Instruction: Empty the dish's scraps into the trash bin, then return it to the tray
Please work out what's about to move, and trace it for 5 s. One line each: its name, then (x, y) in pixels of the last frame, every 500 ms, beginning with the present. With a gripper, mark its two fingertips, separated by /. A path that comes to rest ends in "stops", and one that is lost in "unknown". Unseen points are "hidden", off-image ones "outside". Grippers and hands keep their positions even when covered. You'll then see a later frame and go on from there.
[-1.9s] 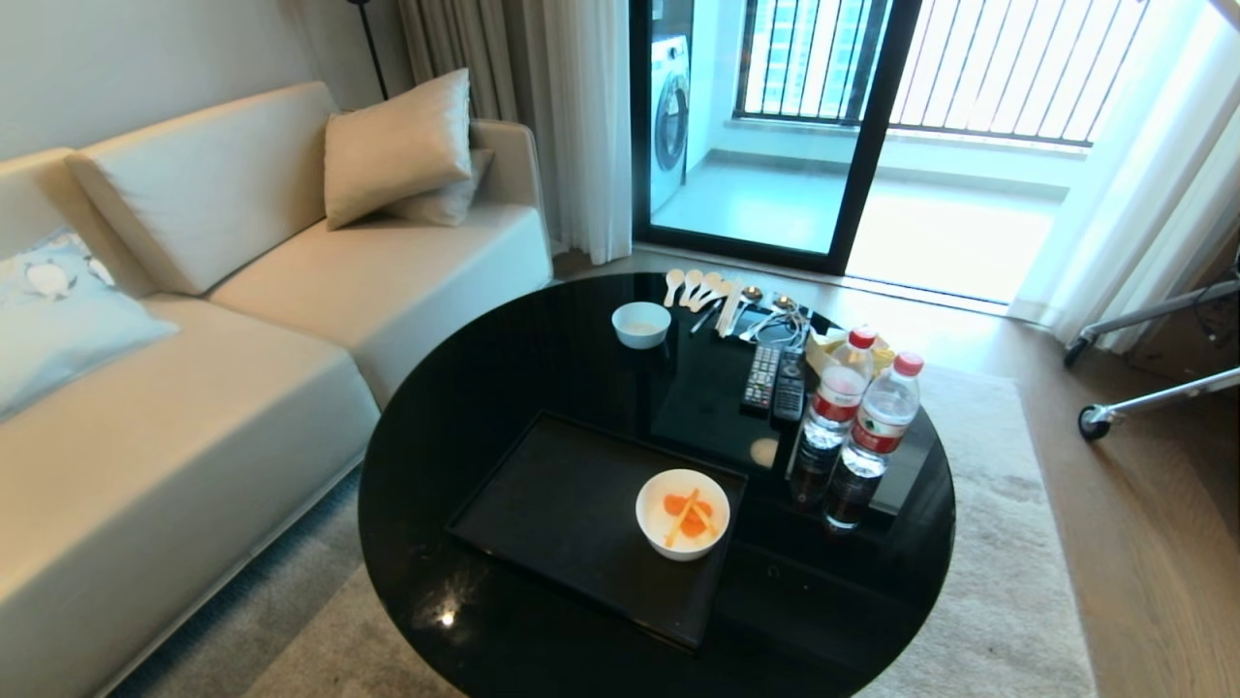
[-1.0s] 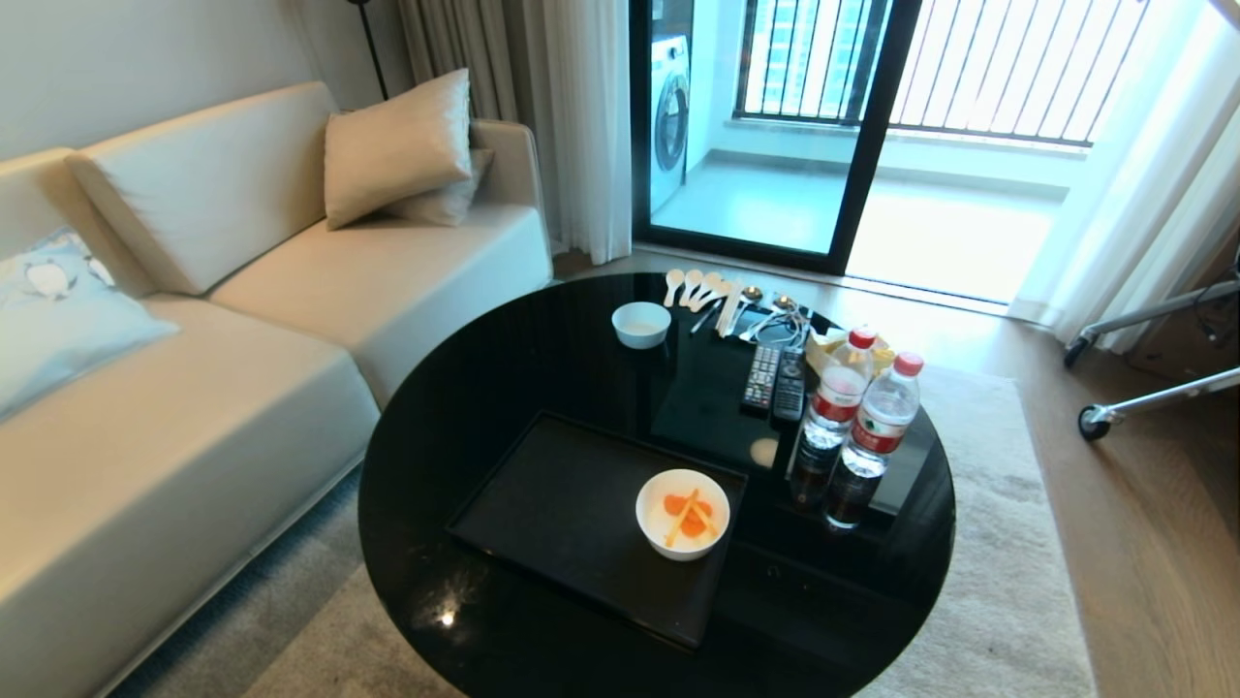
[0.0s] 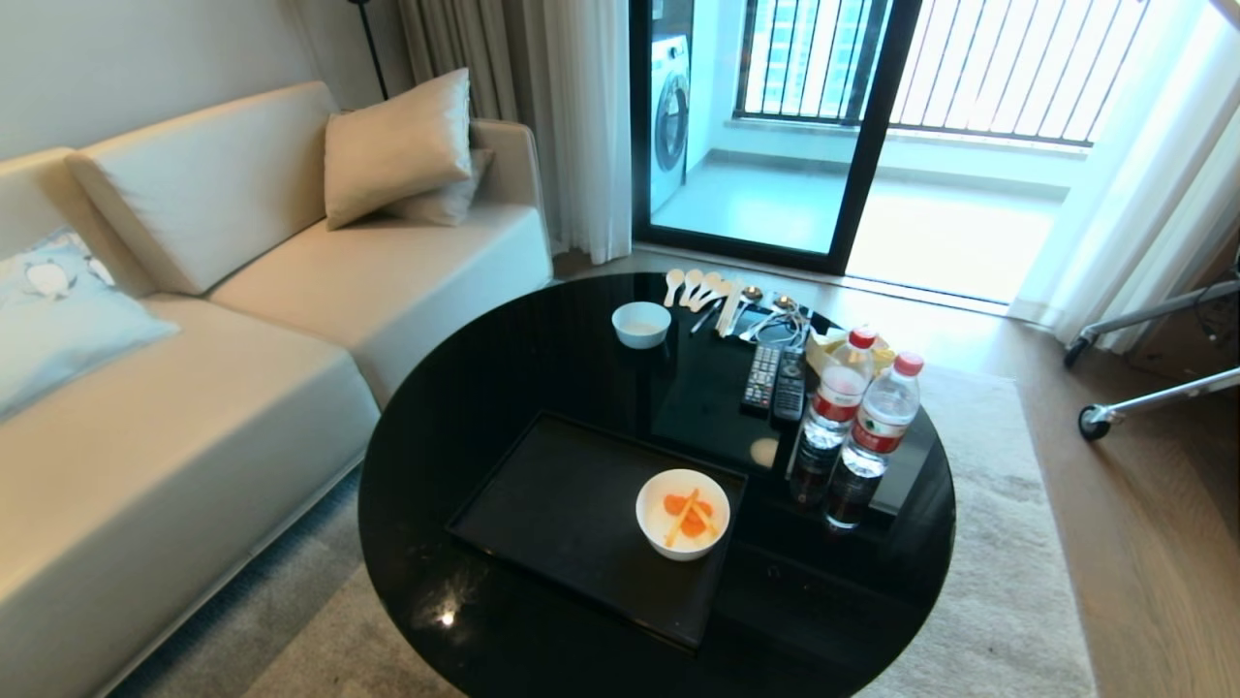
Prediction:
robot's right gripper: outside (1048, 383)/(1050, 381) (887, 511)/(888, 509) (778, 534)/(779, 533) (739, 544)/(740, 543) (684, 522)/(718, 514) (665, 494)/(727, 481) (695, 494)/(763, 483) (709, 502)/(781, 490) (703, 499)/(773, 486) (703, 501)/(763, 486)

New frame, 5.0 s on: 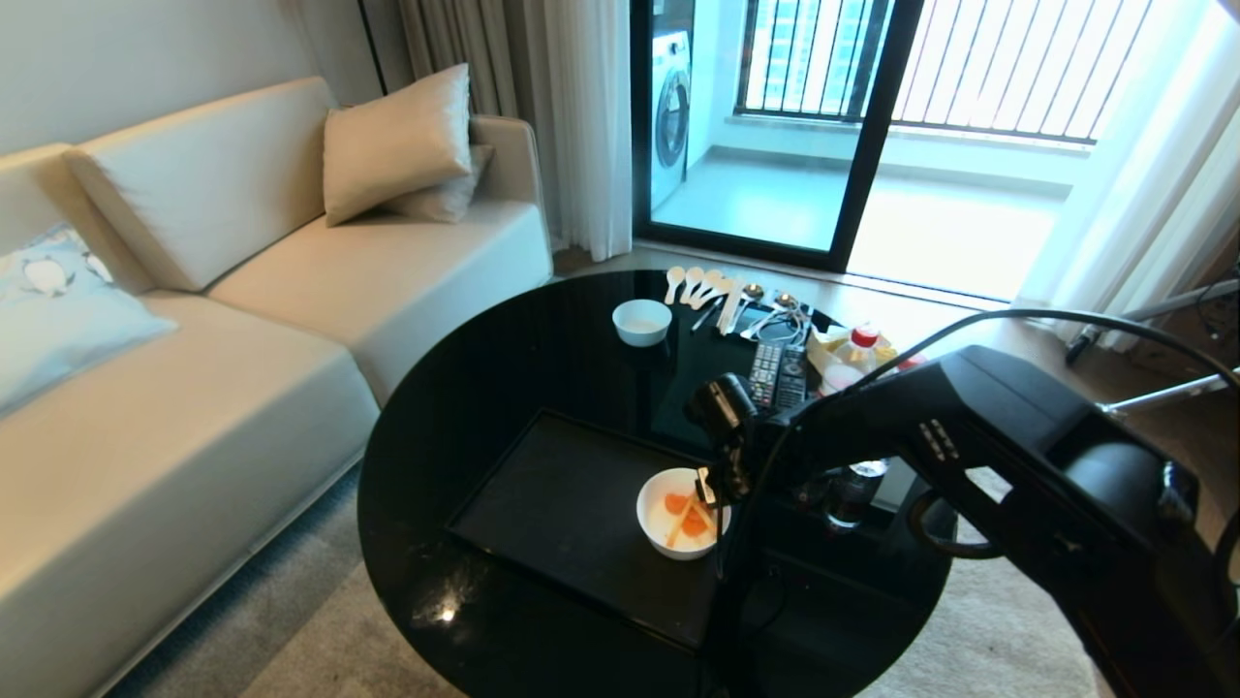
white bowl: (682, 514) (693, 507) (703, 499) (718, 491) (797, 475) (886, 471) (1013, 517) (1112, 572) (1153, 642) (1152, 638) (1117, 641)
orange carrot slices: (688, 512) (701, 507) (714, 503) (732, 497) (814, 481) (903, 477) (1022, 525) (1113, 581) (1151, 653) (1150, 650) (1115, 651)
yellow french fry: (682, 516) (692, 512) (702, 508) (716, 503) (797, 483) (887, 476) (1012, 521) (1107, 574) (1145, 646) (1139, 646) (1104, 647)
yellow french fry: (703, 518) (715, 513) (726, 508) (742, 503) (820, 489) (909, 487) (1034, 537) (1133, 597) (1178, 677) (1177, 674) (1144, 672)
robot's right gripper: (703, 501)/(763, 486) (729, 502)/(735, 501) (733, 495)/(736, 494) (751, 489)/(754, 488) (810, 484)/(813, 483) (932, 475)/(936, 476) (1062, 525)/(1067, 526) (1159, 589)/(1164, 591) (1200, 674)/(1205, 676) (1193, 663)/(1199, 664) (1160, 665)/(1165, 666)

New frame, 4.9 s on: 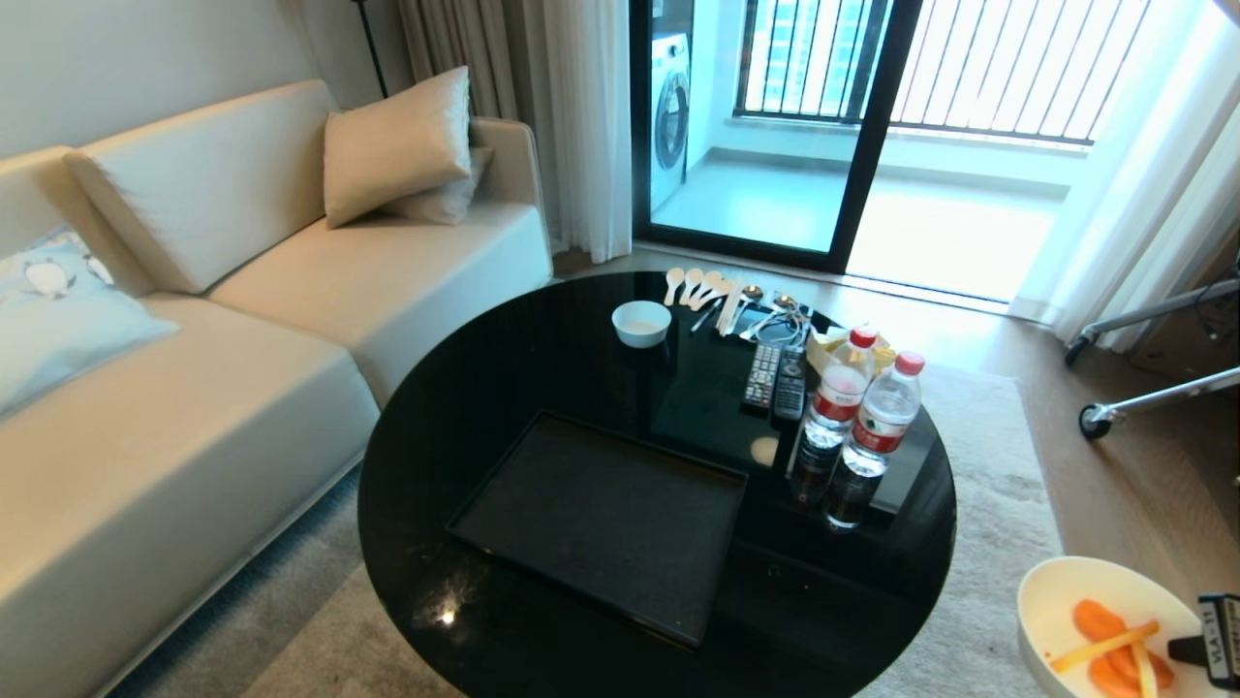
yellow french fry: (1104, 646) (1101, 653) (1106, 650) (1111, 650) (1115, 651) (1118, 659) stops
robot's right gripper: (1163, 661)/(1168, 662) (1157, 672)/(1162, 673) (1161, 674)/(1167, 676) (1168, 673)/(1173, 675) (1173, 676)/(1178, 678) (1172, 684)/(1177, 686) stops

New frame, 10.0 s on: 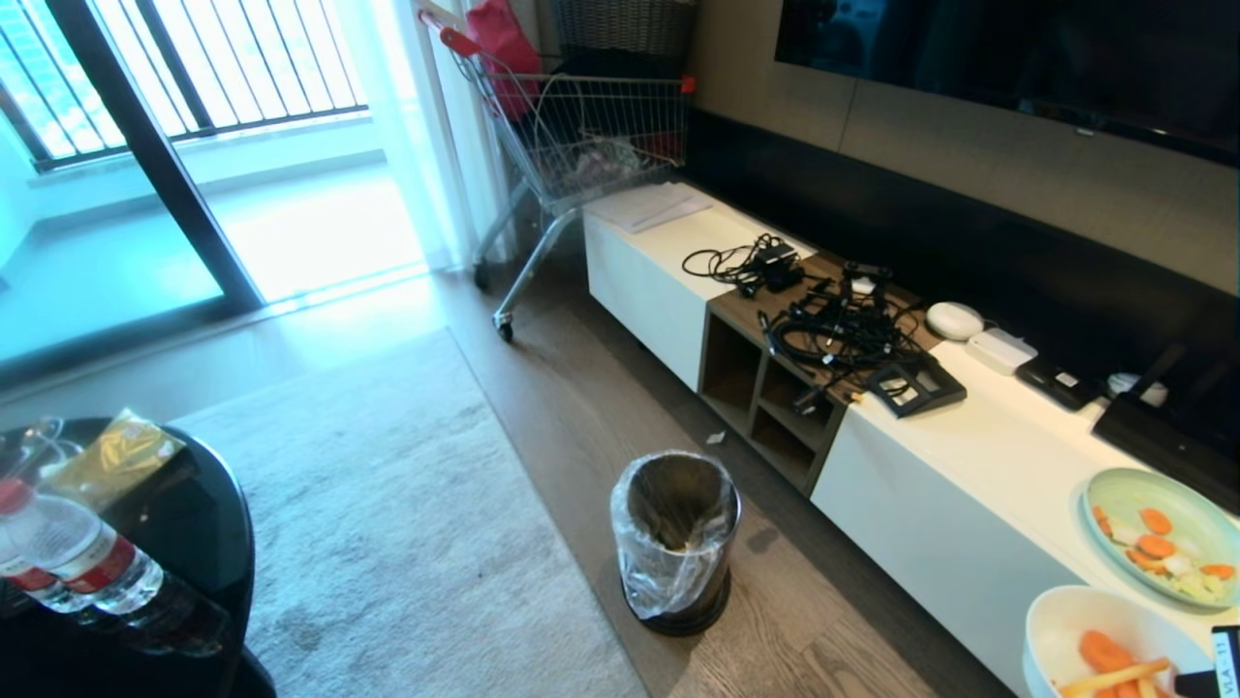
white bowl: (1118, 665) (1111, 631) (1099, 602) (1072, 581) (1051, 557) (1024, 516) (1006, 467) (991, 425) (936, 375) (844, 336) (793, 324)
orange carrot slices: (1114, 675) (1105, 633) (1090, 597) (1060, 574) (1038, 548) (1012, 509) (995, 460) (982, 417) (927, 369) (839, 327) (797, 307)
yellow french fry: (1114, 677) (1099, 632) (1081, 594) (1055, 571) (1034, 546) (1007, 507) (989, 460) (975, 419) (922, 370) (827, 333) (783, 317)
yellow french fry: (1147, 694) (1136, 661) (1121, 631) (1098, 610) (1077, 585) (1048, 540) (1028, 490) (1013, 448) (959, 400) (866, 360) (818, 334)
robot's right gripper: (1169, 696)/outside (1162, 661)/(1167, 662) (1136, 606)/(1141, 606) (1099, 582)/(1102, 582) (1079, 548)/(1083, 548) (1054, 511)/(1058, 510) (1030, 458)/(1034, 458) (1028, 438)/(1032, 437) (984, 365)/(987, 364) (889, 326)/(893, 325) (836, 292)/(841, 290)

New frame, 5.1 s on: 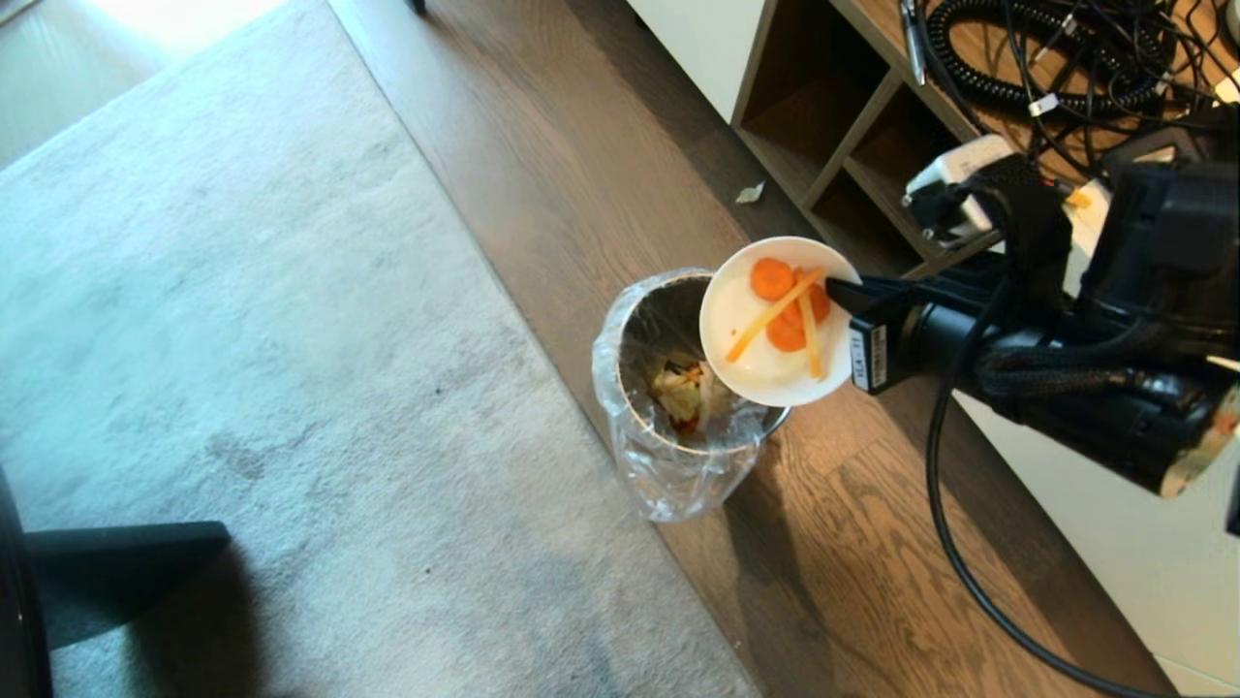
white bowl: (783, 322) (775, 307) (768, 293) (761, 278) (760, 255) (760, 232) (760, 200) (751, 193) (740, 209) (741, 244) (749, 250)
orange carrot slices: (789, 302) (777, 290) (766, 277) (756, 265) (755, 247) (753, 230) (741, 218) (730, 210) (722, 223) (724, 256) (731, 264)
yellow french fry: (775, 314) (771, 300) (767, 285) (764, 271) (776, 258) (786, 250) (771, 304) (767, 301) (760, 307) (764, 337) (770, 343)
yellow french fry: (808, 328) (799, 314) (791, 300) (783, 286) (781, 264) (778, 243) (765, 226) (732, 251) (726, 266) (729, 296) (737, 302)
robot's right gripper: (834, 294)/(838, 292) (831, 268)/(836, 265) (828, 248)/(833, 245) (817, 236)/(823, 232) (818, 217)/(823, 213) (823, 184)/(828, 179) (825, 131)/(831, 124) (813, 123)/(819, 115) (798, 134)/(804, 127) (791, 190)/(796, 183) (798, 188)/(803, 181)

